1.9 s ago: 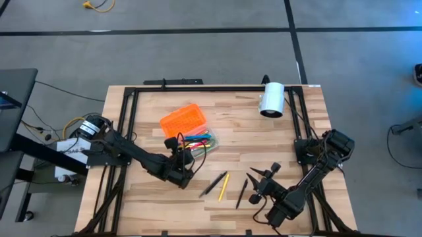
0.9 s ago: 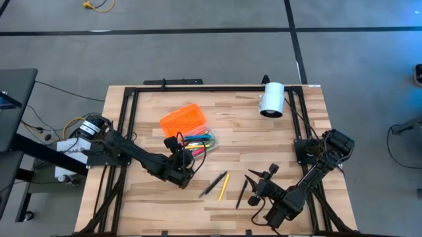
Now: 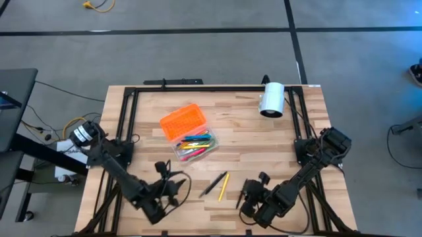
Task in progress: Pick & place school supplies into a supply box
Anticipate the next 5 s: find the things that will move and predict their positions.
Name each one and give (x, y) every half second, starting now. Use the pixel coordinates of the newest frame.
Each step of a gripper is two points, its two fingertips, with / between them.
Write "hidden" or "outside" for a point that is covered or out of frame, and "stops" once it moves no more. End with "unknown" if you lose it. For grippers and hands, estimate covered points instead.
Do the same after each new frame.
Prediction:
black pen: (242, 194) (242, 194) hidden (242, 194) hidden hidden (243, 186) (243, 185) stops
robot's left gripper: (184, 171)/(186, 178) (173, 191)/(175, 198) (169, 195)/(171, 203) (165, 200)/(167, 207) (171, 192)/(174, 199) (174, 189)/(176, 196) (179, 181)/(182, 187) (180, 181)/(183, 188) (180, 181)/(183, 188) (181, 183)/(183, 189) (182, 186)/(185, 193)
robot's right gripper: (241, 191)/(244, 187) (238, 192)/(241, 189) (239, 192)/(242, 189) (245, 194)/(247, 193) (244, 193)/(246, 191) (243, 191)/(245, 189) (242, 184)/(243, 181) (243, 184)/(244, 179) (244, 184)/(247, 176) (243, 183)/(243, 182) (243, 181)/(243, 181)

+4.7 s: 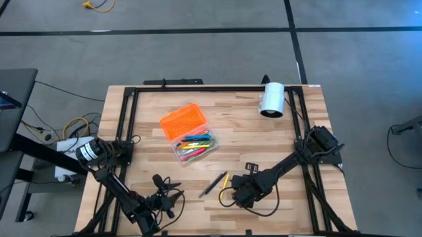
black pen: (242, 185) (242, 180) (240, 173) (224, 156) (204, 144) (199, 141) stops
robot's left gripper: (181, 184)/(184, 191) (184, 188)/(186, 195) (184, 189)/(186, 196) (183, 191)/(185, 198) (178, 199)/(180, 206) (177, 201)/(178, 209) (177, 201)/(178, 209) (181, 198)/(183, 206) (202, 191)/(203, 199) (206, 185)/(206, 193) (205, 188)/(205, 195)
robot's right gripper: (242, 183)/(243, 182) (243, 180)/(243, 180) (242, 174)/(242, 174) (224, 157)/(224, 157) (204, 145)/(204, 144) (201, 142)/(201, 141) (201, 141)/(201, 138) (200, 162)/(199, 157) (217, 186)/(217, 182) (232, 200)/(232, 195) (232, 201)/(233, 196)

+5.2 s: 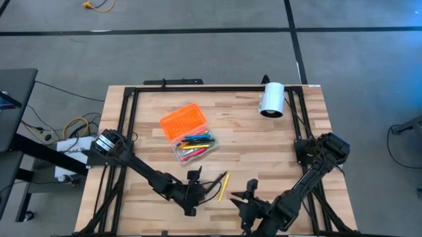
gray pen: (210, 186) (213, 189) (215, 192) (213, 188) (204, 183) (193, 186) stops
black pen: (216, 183) (219, 189) (222, 196) stops
yellow pen: (224, 187) (227, 193) (230, 198) (231, 204) stops
robot's left gripper: (206, 190)/(205, 198) (206, 190)/(205, 198) (202, 190)/(202, 193) (200, 185)/(201, 187) (190, 185)/(190, 186) (184, 188)/(184, 192) (189, 180)/(191, 188) (191, 181)/(192, 190) (189, 184)/(190, 189) (188, 187)/(188, 187) (187, 186)/(187, 186)

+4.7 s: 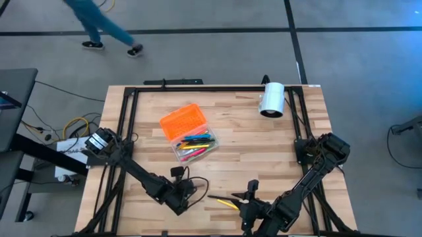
gray pen: (192, 189) (191, 186) (191, 182) (192, 176) (196, 155) (198, 146) stops
robot's left gripper: (188, 186)/(188, 186) (186, 187)/(186, 187) (188, 183)/(188, 184) (192, 172)/(192, 172) (197, 154)/(197, 154) (195, 142)/(195, 142) (194, 140)/(195, 143) (193, 161)/(194, 165) (186, 184)/(187, 189) (181, 192)/(182, 197) (182, 191)/(183, 197)

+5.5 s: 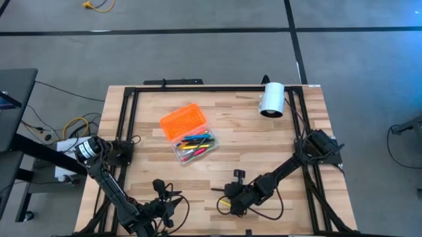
black pen: (226, 191) (227, 181) (228, 171) (227, 171) (224, 171) (217, 164) (205, 153) (197, 144) stops
robot's right gripper: (227, 188)/(227, 187) (227, 180)/(227, 180) (228, 171)/(228, 171) (228, 171)/(228, 171) (226, 171)/(226, 171) (218, 165)/(218, 165) (205, 151)/(205, 151) (200, 141)/(201, 140) (200, 143)/(200, 140) (201, 155)/(201, 151) (214, 184)/(214, 180)

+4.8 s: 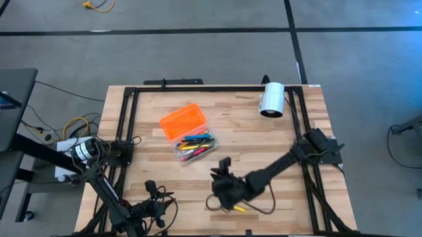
yellow pen: (231, 205) (231, 205) (231, 205) (231, 205) (231, 205) (233, 203) (237, 199) (236, 194) (230, 182) hidden hidden
robot's right gripper: (210, 172)/(210, 168) (224, 191)/(224, 186) (227, 206)/(228, 201) (229, 205)/(229, 200) (228, 206)/(229, 201) (230, 204)/(231, 200) (237, 197)/(237, 197) (235, 192)/(235, 192) (226, 182)/(226, 182) (225, 179)/(225, 177) (228, 181)/(229, 174)

